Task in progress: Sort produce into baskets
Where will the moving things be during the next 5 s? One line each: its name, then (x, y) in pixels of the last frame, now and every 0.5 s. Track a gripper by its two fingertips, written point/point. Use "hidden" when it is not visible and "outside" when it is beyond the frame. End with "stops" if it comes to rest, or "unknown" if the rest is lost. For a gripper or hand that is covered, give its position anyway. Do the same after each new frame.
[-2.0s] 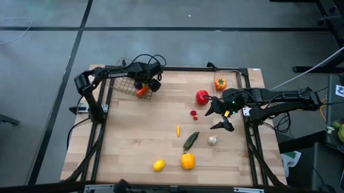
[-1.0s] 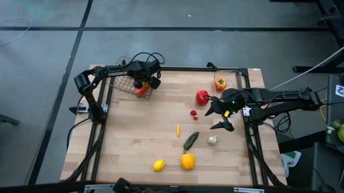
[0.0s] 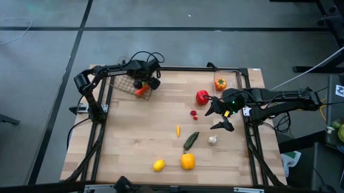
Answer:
robot's left gripper: (145, 76)/(151, 81) (146, 80)/(153, 84) (146, 81)/(152, 85) (147, 81)/(153, 85) (144, 80)/(154, 85) (144, 80)/(155, 84) (144, 80)/(154, 84) (145, 73)/(156, 78) (163, 84)/(170, 93) (173, 108)/(179, 118) (172, 125)/(181, 131)
robot's right gripper: (210, 129)/(205, 116) (210, 129)/(205, 116) (210, 129)/(205, 116) (210, 129)/(205, 116) (210, 129)/(205, 116) (216, 135)/(209, 123) (211, 129)/(206, 117) (210, 127)/(205, 115) stops

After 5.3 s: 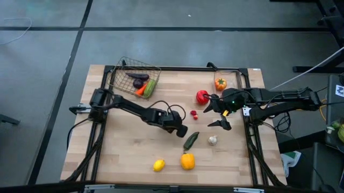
robot's left gripper: (176, 129)/(186, 133) (176, 130)/(186, 131) (174, 128)/(182, 128) (174, 128)/(181, 129) (176, 130)/(181, 130) (178, 130)/(180, 130) (180, 129)/(181, 129) (180, 110)/(182, 111) (173, 85)/(174, 85) (158, 76)/(160, 76) (156, 71)/(158, 72)

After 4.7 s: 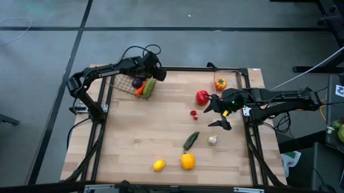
robot's left gripper: (157, 74)/(158, 74) (154, 70)/(156, 70) (148, 75)/(150, 76) stops
robot's right gripper: (208, 126)/(204, 113) (208, 126)/(204, 113) (208, 126)/(204, 113) (208, 126)/(204, 113) (212, 127)/(208, 115) (219, 133)/(215, 121) (219, 140)/(214, 128) (205, 130)/(204, 118) (195, 125)/(198, 113) (193, 122)/(198, 111) (194, 121)/(199, 110)

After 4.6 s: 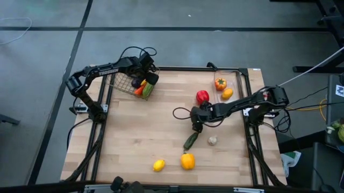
robot's left gripper: (147, 77)/(151, 79) (147, 77)/(151, 79) (147, 77)/(151, 79) (147, 77)/(151, 78) (147, 77)/(151, 78) (147, 77)/(151, 78) (147, 77)/(151, 78) (147, 77)/(151, 78) (147, 77)/(151, 78) (147, 77)/(151, 78) (149, 69)/(153, 71)
robot's right gripper: (193, 122)/(198, 111) (194, 121)/(199, 110) (195, 120)/(198, 112) (196, 120)/(197, 116) (196, 120)/(197, 118) (196, 120)/(197, 119) (195, 122)/(196, 114) (193, 122)/(193, 114) (193, 119)/(193, 112) (192, 120)/(192, 114) (187, 117)/(187, 114)

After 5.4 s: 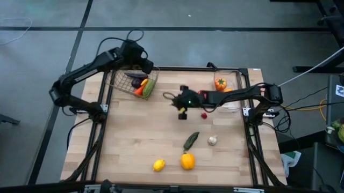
red radish with white tip: hidden (163, 76) (147, 72) (146, 76) (146, 77) (146, 77) (146, 77) (146, 77) hidden hidden hidden
robot's left gripper: (146, 61)/(150, 63) (142, 62)/(146, 64) (142, 62)/(146, 64) (142, 62)/(146, 64) (141, 63)/(145, 66) (141, 63)/(145, 66) (141, 63)/(145, 66) (142, 65)/(146, 68) (145, 69)/(149, 73) (147, 72)/(150, 75) (147, 72)/(150, 75)
robot's right gripper: (172, 103)/(172, 100) (162, 77)/(163, 74) (150, 75)/(151, 72) (150, 78)/(151, 75) (150, 78)/(151, 75) (150, 79)/(152, 74) (161, 81)/(162, 75) (191, 89)/(192, 84) (204, 109)/(205, 103) (205, 116)/(206, 111) (204, 117)/(205, 112)

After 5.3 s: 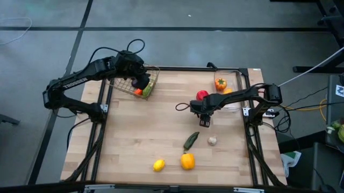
small red radish: hidden hidden hidden hidden hidden hidden hidden (156, 72) (150, 77) hidden hidden
robot's left gripper: (147, 72)/(150, 75) (147, 72)/(150, 75) (147, 72)/(150, 75) (147, 72)/(150, 75) (147, 72)/(150, 75) (146, 70)/(149, 74) (146, 70)/(149, 73) (144, 67)/(148, 71) stops
robot's right gripper: (204, 117)/(205, 112) (203, 117)/(204, 112) (203, 115)/(203, 113) (203, 114)/(203, 114) (202, 113)/(202, 113) (185, 105)/(185, 105) (161, 82)/(161, 82) (157, 71)/(157, 71) (149, 76)/(149, 76) (148, 76)/(149, 75) (148, 79)/(149, 76)

